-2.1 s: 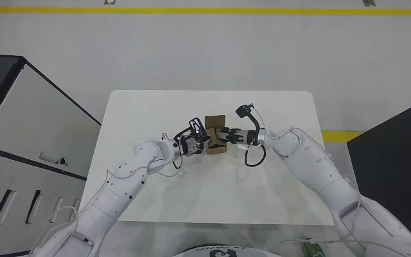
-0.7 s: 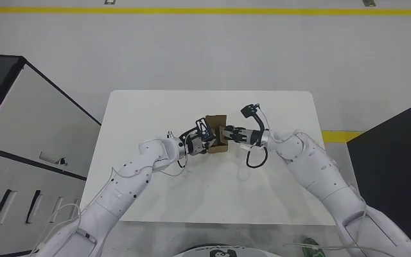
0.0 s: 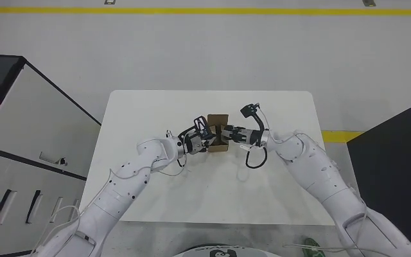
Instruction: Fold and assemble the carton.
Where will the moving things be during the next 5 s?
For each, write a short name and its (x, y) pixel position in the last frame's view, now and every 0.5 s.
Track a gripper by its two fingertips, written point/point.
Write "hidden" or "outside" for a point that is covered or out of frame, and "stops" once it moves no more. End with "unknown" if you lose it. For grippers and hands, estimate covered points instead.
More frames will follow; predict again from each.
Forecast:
robot's left gripper: (216, 136)/(216, 136) (216, 137)/(216, 137) (216, 137)/(216, 137) (216, 137)/(216, 137) (216, 138)/(216, 138) (216, 137)/(216, 137) (216, 136)/(216, 137) (216, 137)/(216, 137) (213, 127)/(218, 138) (205, 120)/(220, 154) (203, 124)/(218, 158)
robot's right gripper: (223, 132)/(223, 132) (222, 134)/(222, 134) (222, 133)/(222, 133) (222, 133)/(222, 133) (222, 134)/(223, 134) (223, 133)/(223, 133) (222, 132)/(223, 132) (223, 133)/(223, 133) (229, 129)/(231, 128) (235, 121)/(239, 122) (235, 111)/(236, 116)

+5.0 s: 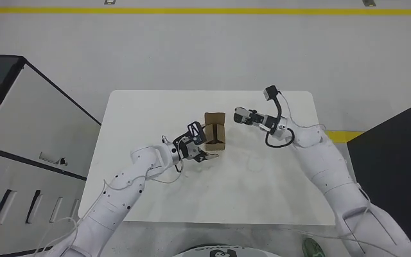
robot's left gripper: (203, 124)/(218, 158) (199, 127)/(216, 158) (192, 121)/(212, 149) (183, 115)/(205, 141) (175, 110)/(200, 133) (180, 115)/(199, 138) (189, 135)/(189, 135) (194, 137)/(194, 137) (199, 137)/(199, 137) stops
robot's right gripper: (235, 111)/(236, 116) (224, 102)/(228, 109) (216, 103)/(221, 109) (218, 108)/(221, 116) (219, 117)/(222, 124) (229, 113)/(229, 120) (231, 111)/(231, 117) (223, 112)/(226, 115) (219, 116)/(222, 116) (215, 121)/(220, 120) (210, 123)/(216, 120)

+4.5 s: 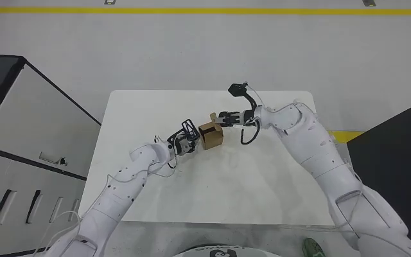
robot's left gripper: (200, 137)/(200, 137) (200, 137)/(200, 138) (201, 138)/(201, 139) (206, 139)/(206, 139) (199, 139)/(199, 139) (202, 142)/(202, 142) (207, 142)/(207, 142) (206, 136)/(206, 136) stops
robot's right gripper: (215, 121)/(220, 120) (210, 123)/(216, 120) (214, 120)/(220, 118) (218, 119)/(225, 118) (224, 112)/(231, 111) (224, 115)/(232, 114) (224, 114)/(234, 113) (223, 114)/(235, 113) (222, 115)/(241, 113) (222, 115)/(241, 113) (226, 117)/(250, 108)

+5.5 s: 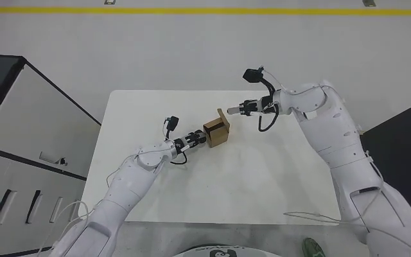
robot's right gripper: (227, 113)/(247, 109) (224, 117)/(234, 114) (222, 118)/(227, 116) (217, 121)/(222, 117) (214, 124)/(218, 120) (213, 124)/(220, 117) (216, 124)/(222, 118) (217, 125)/(221, 121) (217, 126)/(220, 123) (214, 130)/(219, 126) (214, 128)/(217, 126)

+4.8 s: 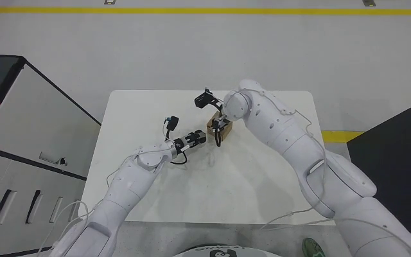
robot's left gripper: (206, 134)/(206, 134) (206, 134)/(206, 134) (206, 134)/(206, 134) (206, 134)/(206, 134) (206, 134)/(206, 134) (206, 134)/(206, 134) (206, 134)/(206, 134) (205, 135)/(207, 133) (195, 131)/(216, 135) (198, 126)/(225, 141) (201, 125)/(228, 141)
robot's right gripper: (213, 130)/(219, 125) (215, 125)/(215, 125) (216, 126)/(216, 126) (215, 125)/(216, 125) (216, 127)/(216, 127) (213, 118)/(225, 115) (236, 113)/(242, 113) (256, 116)/(251, 116) stops

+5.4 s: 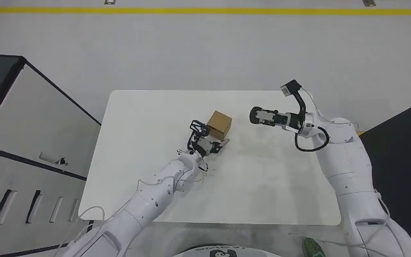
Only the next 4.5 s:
brown cardboard carton: (219, 125) (220, 128) (222, 131) (223, 134) (223, 134) (221, 133) (215, 131) (210, 129) stops
robot's left gripper: (203, 125)/(230, 141) (203, 123)/(231, 137) (211, 124)/(226, 132) (213, 133)/(226, 144) (213, 133)/(226, 144) (219, 130)/(232, 142) (219, 122)/(232, 136) (205, 122)/(218, 137) (197, 125)/(208, 144) (199, 129)/(207, 142)

